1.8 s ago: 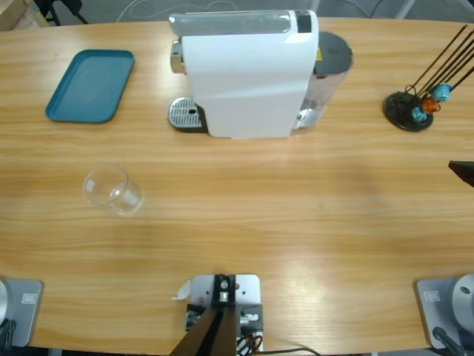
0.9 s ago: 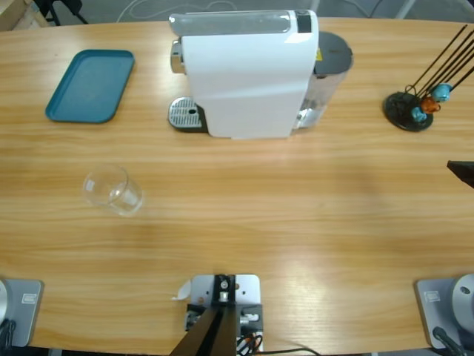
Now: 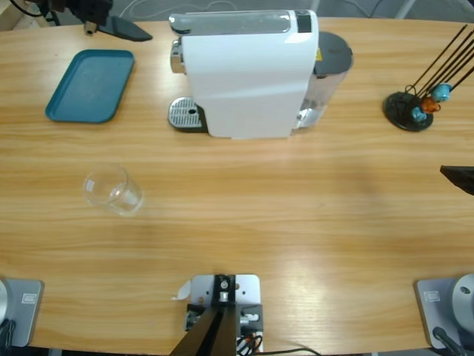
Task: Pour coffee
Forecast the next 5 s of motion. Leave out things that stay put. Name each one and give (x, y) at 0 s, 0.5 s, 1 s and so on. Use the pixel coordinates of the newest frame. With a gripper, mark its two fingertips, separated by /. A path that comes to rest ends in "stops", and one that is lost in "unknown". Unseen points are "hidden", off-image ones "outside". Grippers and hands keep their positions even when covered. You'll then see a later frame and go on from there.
silver coffee machine lever: (230, 23) (230, 23) (231, 22) (262, 15) (286, 9) stops
left gripper: (153, 38)/(150, 36) (172, 16)/(170, 14) (180, 19)/(178, 16) outside outside (149, 45)/(113, 19) (111, 69)/(65, 43) (94, 85)/(43, 59) (101, 87)/(52, 62) (104, 89)/(54, 64) (110, 94)/(60, 69)
right gripper: (440, 169)/(473, 124) (431, 169)/(469, 125) (430, 169)/(468, 125) (430, 168)/(468, 124) (437, 148)/(469, 108) (460, 74)/(469, 52) (433, 89)/(444, 71) (422, 98)/(433, 85) (432, 98)/(440, 87) stops

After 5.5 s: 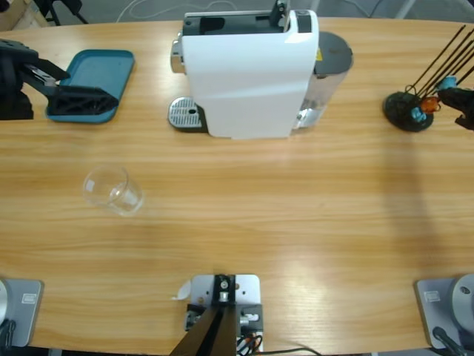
blue coffee capsule: (447, 85) (454, 42) (461, 7) hidden (172, 4) (188, 11) (203, 11) (211, 16) hidden hidden hidden
left gripper: (119, 102)/(70, 76) (122, 106)/(74, 79) (110, 109)/(63, 82) (51, 112)/(4, 83) (48, 121)/(3, 94) (55, 123)/(10, 96) (61, 124)/(17, 98) (68, 123)/(23, 97) (69, 124)/(25, 98) (67, 125)/(23, 98) (52, 130)/(9, 104)
right gripper: (438, 93)/(444, 84) (448, 53)/(455, 42) (455, 22)/(463, 9) outside (178, 11)/(180, 1) (193, 22)/(195, 8) (207, 23)/(209, 8) (213, 28)/(216, 12) (201, 34)/(205, 19) (258, 47)/(265, 34) outside

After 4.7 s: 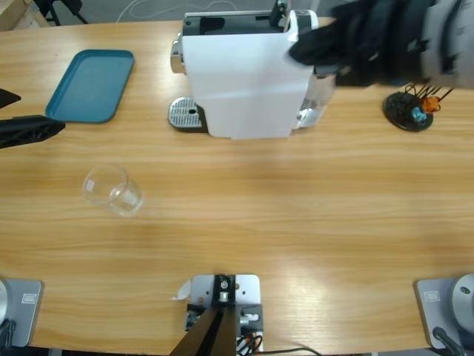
silver coffee machine lever: (286, 9) (286, 9) (279, 9) (253, 12) (229, 18) (230, 23) stops
left gripper: (66, 125)/(21, 98) (42, 134)/(0, 108) (43, 136)/(1, 109) (37, 137)/(0, 110) (35, 140)/(0, 114) (36, 141)/(0, 114) (75, 191)/(40, 164) (109, 194)/(64, 174) (124, 193)/(81, 175) (132, 200)/(92, 182) (132, 190)/(96, 179)
right gripper: (288, 53)/(296, 42) outside outside outside (180, 14)/(182, 5) (167, 21)/(170, 10) (236, 98)/(283, 60) (350, 160)/(393, 111) (348, 155)/(394, 109) (344, 156)/(389, 112) (334, 155)/(380, 109)

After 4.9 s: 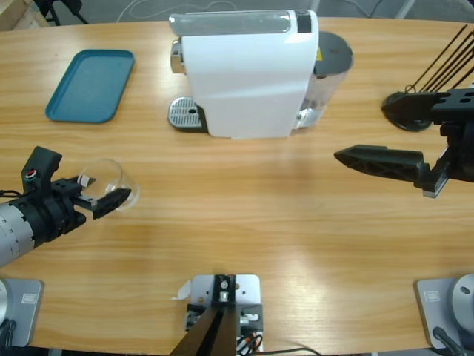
clear glass cup: (108, 184) (108, 184) (120, 191) (122, 133) (143, 104) (171, 97) (176, 95) stops
left gripper: (132, 191)/(96, 179) (131, 188)/(96, 178) (143, 201)/(112, 177) (139, 149)/(121, 115) (156, 122)/(144, 86) (180, 112)/(172, 80) (185, 108)/(176, 77) (188, 108)/(178, 70) (182, 108)/(170, 71) (149, 107)/(129, 76) (116, 107)/(88, 81)
right gripper: (334, 154)/(381, 108) (332, 157)/(378, 111) (325, 156)/(371, 111) (356, 155)/(401, 105) (377, 148)/(423, 100) (388, 139)/(437, 94) (389, 137)/(438, 92) (388, 136)/(437, 91) (387, 136)/(436, 91) outside outside

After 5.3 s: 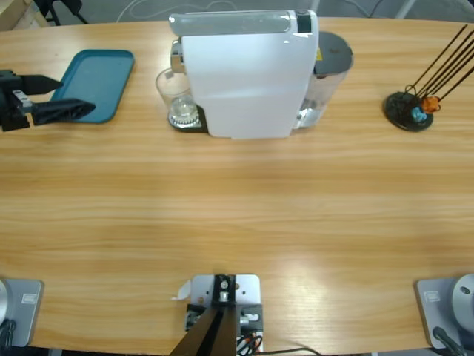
left gripper: (96, 106)/(64, 84) (90, 106)/(55, 88) (92, 103)/(56, 86) (94, 100)/(57, 83) (100, 99)/(63, 82) (101, 98)/(64, 82) (101, 98)/(65, 81) (102, 97)/(66, 81) (106, 99)/(69, 81) (111, 105)/(76, 85) (108, 103)/(72, 81)
right gripper: outside (307, 1)/(310, 0) (304, 5)/(306, 2) (302, 9)/(304, 4) (307, 7)/(309, 2) outside outside outside (284, 1)/(289, 0) outside (386, 97)/(437, 42)

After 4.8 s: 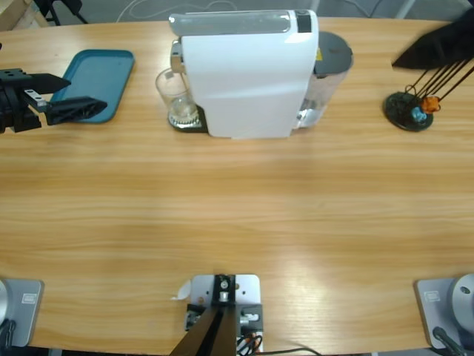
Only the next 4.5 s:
left gripper: (108, 105)/(72, 82) (109, 102)/(73, 79) (102, 119)/(68, 93) (68, 146)/(40, 116) (58, 151)/(29, 119) stops
right gripper: (392, 65)/(448, 0) (378, 147)/(420, 106) (373, 139)/(417, 99) (371, 143)/(415, 102) (373, 142)/(418, 102) (374, 141)/(418, 102) (373, 142)/(418, 102) (371, 142)/(416, 102) (366, 146)/(409, 107) (362, 152)/(405, 112)

